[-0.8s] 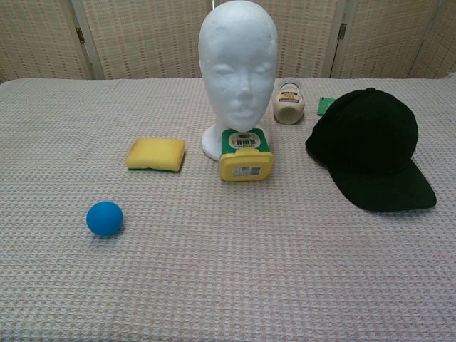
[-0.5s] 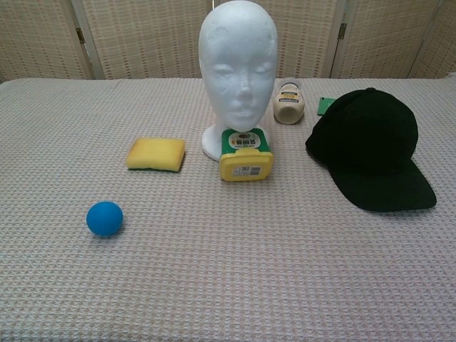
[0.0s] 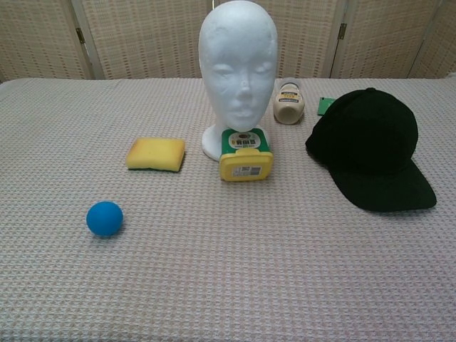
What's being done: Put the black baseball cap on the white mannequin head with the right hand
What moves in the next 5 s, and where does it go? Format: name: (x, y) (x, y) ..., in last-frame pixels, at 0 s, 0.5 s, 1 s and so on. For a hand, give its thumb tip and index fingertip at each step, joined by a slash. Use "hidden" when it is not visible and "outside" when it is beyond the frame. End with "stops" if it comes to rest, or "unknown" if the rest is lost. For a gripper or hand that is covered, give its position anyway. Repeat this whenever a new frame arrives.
black baseball cap: (370, 148) (370, 148) (370, 148) (370, 148) (360, 144) (360, 111) (368, 58) (363, 3) hidden (229, 1) (231, 19)
right robot hand: outside outside (430, 227)/(404, 185) (410, 210)/(395, 181) (397, 189)/(389, 170) (405, 141)/(402, 123) (423, 72)/(424, 55) (426, 10)/(424, 0) outside (262, 9)/(249, 0) (243, 44)/(227, 28)

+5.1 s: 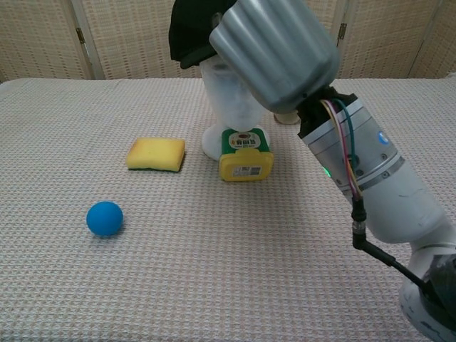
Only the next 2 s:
black baseball cap: (231, 23) (243, 56) (243, 62) stops
right robot hand: (239, 51)/(223, 34) (255, 91)/(239, 73) (269, 107)/(231, 42) (368, 130)/(326, 27) outside

